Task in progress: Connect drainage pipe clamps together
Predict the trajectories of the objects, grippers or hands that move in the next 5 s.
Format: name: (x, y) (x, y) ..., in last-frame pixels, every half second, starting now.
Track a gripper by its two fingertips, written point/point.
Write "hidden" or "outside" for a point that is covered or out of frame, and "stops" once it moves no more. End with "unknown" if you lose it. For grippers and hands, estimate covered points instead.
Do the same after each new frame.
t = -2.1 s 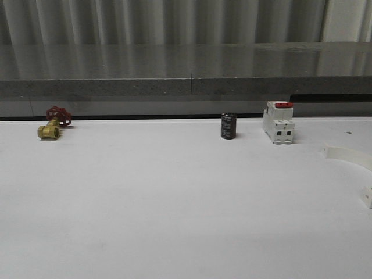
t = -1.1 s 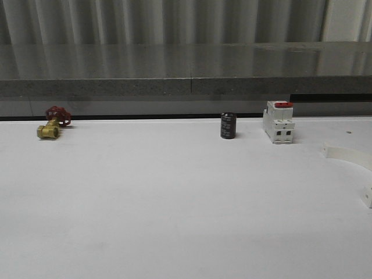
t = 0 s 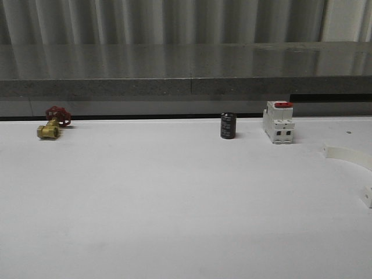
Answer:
white half-ring pipe clamp: hidden hidden hidden hidden hidden hidden (64, 148) (105, 181) stops
robot's left gripper: outside outside outside outside outside outside (49, 153)/(60, 153) (76, 189)/(88, 188) (69, 167)/(107, 163) (48, 72)/(48, 72) outside

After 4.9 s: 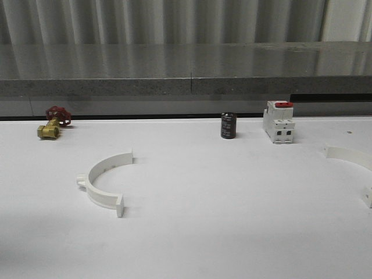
white half-ring pipe clamp: (363, 175) (363, 175) (363, 175) (363, 175) (363, 175) (363, 175) (364, 175) (359, 169) (324, 137) (255, 152) (186, 167)
robot's right gripper: outside outside outside outside outside outside outside outside (355, 148)/(371, 150) (248, 163)/(264, 165) (188, 176)/(202, 178)

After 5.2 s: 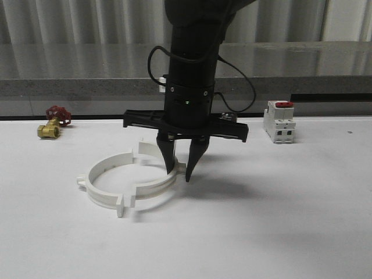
white half-ring pipe clamp: (158, 173) (156, 176) (155, 183) stops
robot's right gripper: (173, 177)/(187, 179) (171, 183)/(185, 185) (148, 179)/(185, 186) (169, 144)/(192, 143) (213, 68)/(213, 68) (323, 39)/(323, 39) outside outside outside outside outside

